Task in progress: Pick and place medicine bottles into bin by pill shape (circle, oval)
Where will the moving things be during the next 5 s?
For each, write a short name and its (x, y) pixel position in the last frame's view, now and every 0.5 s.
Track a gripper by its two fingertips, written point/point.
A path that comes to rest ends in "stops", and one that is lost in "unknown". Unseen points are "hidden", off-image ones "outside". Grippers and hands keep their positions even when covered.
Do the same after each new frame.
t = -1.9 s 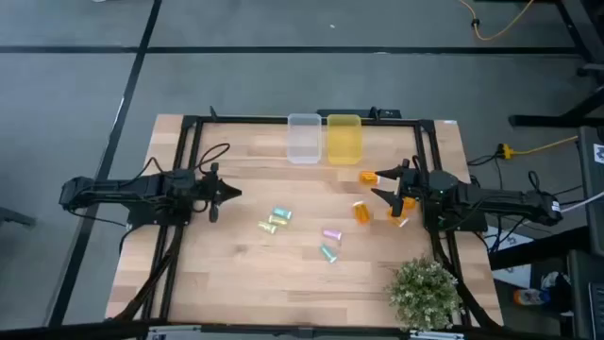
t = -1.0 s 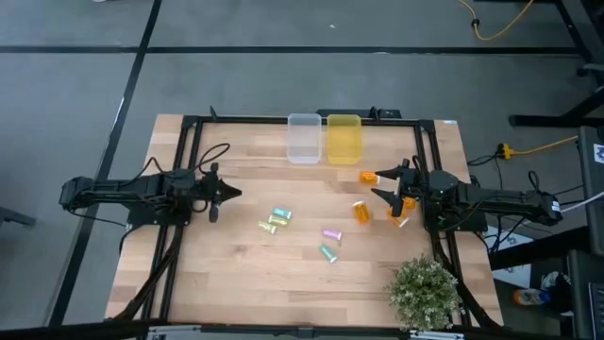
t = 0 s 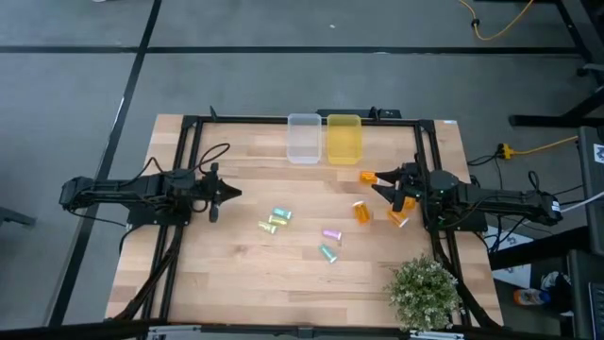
orange pill bottle: (369, 178) (369, 178) (369, 178) (369, 178) (369, 178) (369, 178) (369, 178) (368, 178) (367, 178) (362, 174) (348, 151)
robot's right gripper: (372, 186)/(375, 175) (375, 180)/(377, 166) (369, 184)/(372, 172) (367, 179)/(371, 169) (369, 174)/(381, 164) (365, 185)/(376, 173) (368, 184)/(377, 170) (366, 189)/(377, 178) (365, 185)/(373, 179) (363, 185)/(372, 178) (337, 158)/(345, 152)

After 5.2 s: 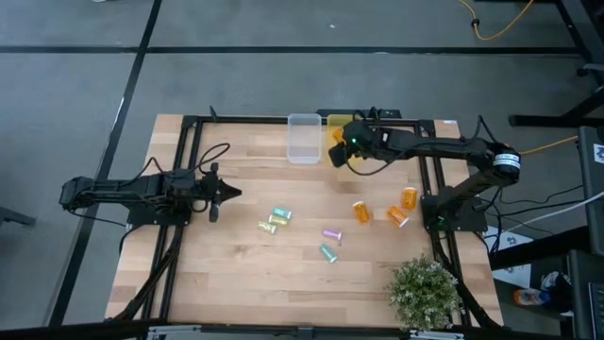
robot's right gripper: (338, 146)/(348, 140) (341, 144)/(351, 140) (339, 143)/(350, 138) (338, 140)/(349, 136) (349, 166)/(358, 162) (376, 180)/(387, 175) (394, 192)/(406, 187) (379, 196)/(391, 193) (359, 206)/(370, 202) (359, 213)/(370, 208) (359, 217)/(370, 211)

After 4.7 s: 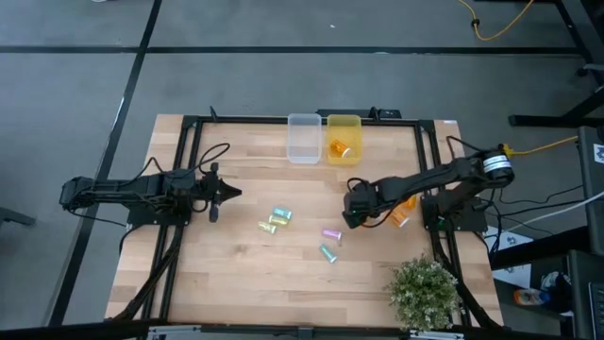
orange pill bottle: (361, 212) hidden hidden hidden (337, 130) stops
robot's right gripper: (359, 216)/(370, 211) (356, 216)/(365, 211) (334, 172)/(343, 166) (340, 137)/(349, 134) (337, 137)/(348, 132) (333, 136)/(348, 129) (345, 148)/(361, 138) (369, 185)/(383, 173) (391, 217)/(404, 204) (387, 226)/(400, 214) (382, 228)/(396, 219)

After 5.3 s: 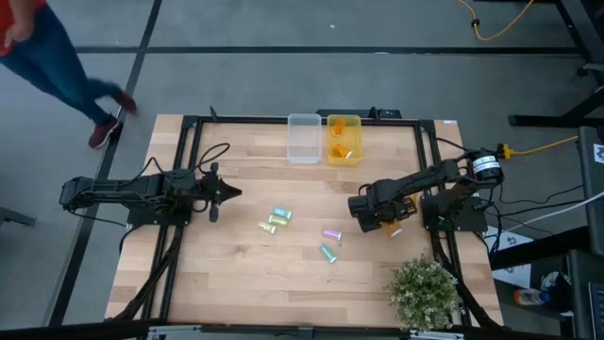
orange pill bottle: (391, 225) hidden hidden hidden hidden (344, 138) (346, 139) (347, 141) stops
robot's right gripper: (379, 225)/(396, 220) (372, 220)/(382, 216) (332, 159)/(341, 152) (338, 133)/(349, 128) (339, 131)/(349, 127) (336, 132)/(351, 125) (367, 170)/(382, 161) (379, 184)/(393, 172) (399, 201)/(417, 196) (403, 198)/(421, 195) (404, 199)/(421, 195)

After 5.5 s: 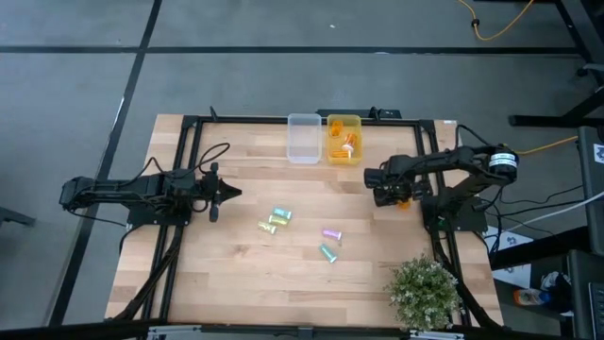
orange pill bottle: (404, 197) (398, 194) (393, 193) (383, 192) (367, 177) (346, 151) (341, 140) stops
robot's right gripper: (397, 204)/(413, 201) (388, 202)/(403, 198) (380, 202)/(395, 197) (372, 201)/(386, 196) (363, 189)/(371, 186) (333, 152)/(341, 148) (333, 144)/(341, 141) stops

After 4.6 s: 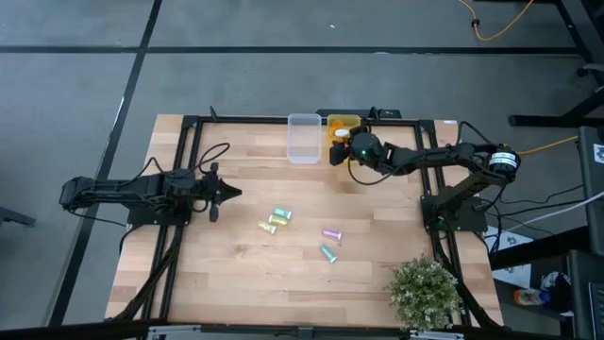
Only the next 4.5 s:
robot's right gripper: (333, 142)/(342, 139) (334, 141)/(343, 138) (333, 142)/(342, 139) (331, 144)/(340, 141) (329, 146)/(341, 141) (327, 149)/(339, 144) (314, 180)/(324, 170) (322, 218)/(329, 205) stops

